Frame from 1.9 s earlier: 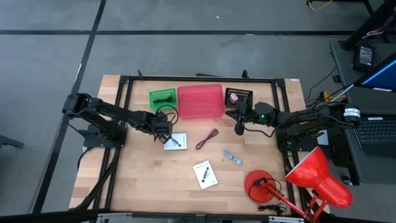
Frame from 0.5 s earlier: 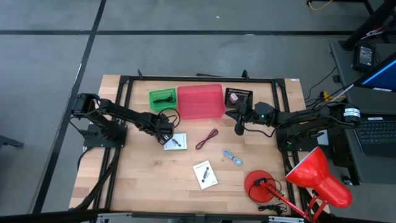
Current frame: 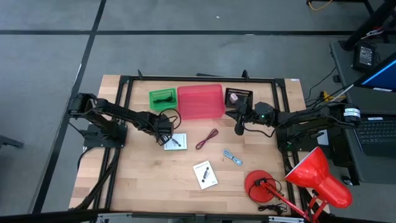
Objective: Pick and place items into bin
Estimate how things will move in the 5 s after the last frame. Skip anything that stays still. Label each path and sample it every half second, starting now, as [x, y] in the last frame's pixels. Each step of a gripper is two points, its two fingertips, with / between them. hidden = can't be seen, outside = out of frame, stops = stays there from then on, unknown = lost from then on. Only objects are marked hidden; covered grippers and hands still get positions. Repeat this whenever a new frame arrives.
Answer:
white charger plug: hidden hidden [167, 116] [169, 119] [170, 123] [171, 120] [176, 119] [187, 122] [194, 123] [195, 124] [196, 126]
robot's left gripper: [157, 127]/[160, 131] [162, 118]/[164, 124] [166, 113]/[168, 118] [172, 121]/[172, 126] [172, 120]/[173, 127] [172, 117]/[172, 123] [176, 117]/[177, 123] [190, 120]/[191, 127] [195, 121]/[196, 127] [196, 123]/[196, 129] [198, 125]/[198, 131]
robot's right gripper: [226, 113]/[226, 113] [226, 113]/[226, 113] [226, 113]/[226, 113] [225, 113]/[225, 112] [225, 113]/[225, 113] [224, 114]/[224, 114] [223, 118]/[223, 115] [214, 126]/[214, 119] [200, 130]/[200, 120] stops

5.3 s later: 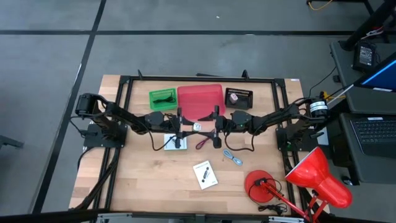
white charger plug: [197, 127] [198, 127] [198, 126] [198, 126] [198, 127] [200, 126] [208, 123] [218, 111] [225, 105] [236, 95] [243, 93]
robot's left gripper: [198, 126]/[198, 132] [199, 125]/[199, 131] [199, 125]/[199, 131] [199, 125]/[199, 132] [197, 126]/[197, 133] [190, 129]/[189, 135] [179, 125]/[179, 127] [173, 122]/[173, 122] stops
robot's right gripper: [197, 132]/[198, 121] [198, 132]/[198, 122] [198, 129]/[198, 124] [198, 130]/[198, 125] [198, 130]/[198, 125] [198, 130]/[198, 126] [208, 126]/[209, 121] [216, 116]/[217, 112] [222, 107]/[225, 104] [235, 98]/[238, 95] [242, 95]/[246, 93]

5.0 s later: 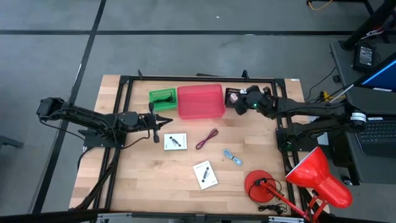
white charger plug: [243, 93] [245, 98] [246, 100] [246, 100] [244, 101] stops
robot's left gripper: [173, 120]/[173, 120] [173, 119]/[173, 119] [173, 119]/[173, 119] [173, 119]/[173, 119] [173, 119]/[173, 119] [173, 119]/[173, 119] [173, 119]/[173, 119] [173, 119]/[173, 119] [173, 121]/[173, 121] [171, 130]/[171, 130] [164, 136]/[164, 136]
robot's right gripper: [242, 95]/[246, 93] [243, 101]/[246, 99] [244, 101]/[247, 100] [243, 101]/[247, 100] [242, 102]/[247, 100] [242, 102]/[248, 99] [234, 102]/[237, 100] [225, 107]/[225, 106] [220, 114]/[220, 114] [209, 119]/[209, 119] [192, 132]/[192, 132]

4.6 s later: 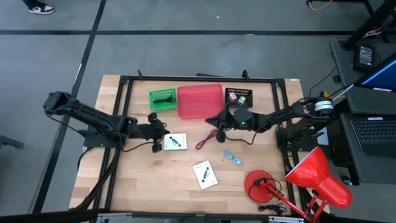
robot's right gripper: [205, 121]/[206, 121] [190, 133]/[190, 133] [190, 138]/[190, 137] [190, 139]/[190, 139] [190, 139]/[190, 139] [192, 148]/[192, 148] [190, 149]/[189, 142] [187, 147]/[186, 140] [186, 148]/[185, 140] [184, 148]/[183, 143] [185, 143]/[184, 143]

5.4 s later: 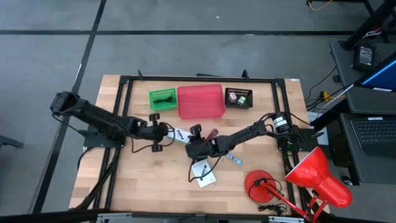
white box with green edge: [179, 136] [184, 131] [196, 118] [202, 110] [203, 97] [203, 96] [205, 100] [206, 101] stops
robot's right gripper: [190, 138]/[190, 138] [194, 133]/[194, 133] [205, 122]/[205, 122] [210, 115]/[210, 115] [211, 103]/[211, 102] [211, 100]/[211, 100] [213, 103]/[213, 103] [213, 105]/[213, 104] [213, 104]/[213, 103] [213, 105]/[214, 101] [211, 103]/[212, 98]

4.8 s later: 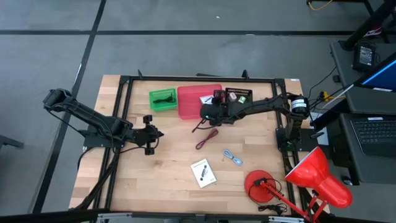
light blue coiled cable: [233, 157] [233, 157] [233, 157] [233, 157] [233, 157] [233, 157] [233, 157] [233, 157] [233, 157] hidden [228, 151]
robot's left gripper: [164, 135]/[164, 135] [165, 135]/[165, 135] [165, 134]/[165, 134] [171, 136]/[171, 136] [173, 126]/[173, 127] [174, 120]/[175, 127] stops
robot's right gripper: [213, 105]/[213, 100] [212, 106]/[214, 100] [217, 116]/[219, 110] [227, 138]/[230, 133] [234, 154]/[236, 150] [238, 165]/[240, 162] [235, 163]/[237, 159] [234, 165]/[238, 158] [235, 165]/[239, 158] [237, 162]/[237, 161] [233, 155]/[233, 155]

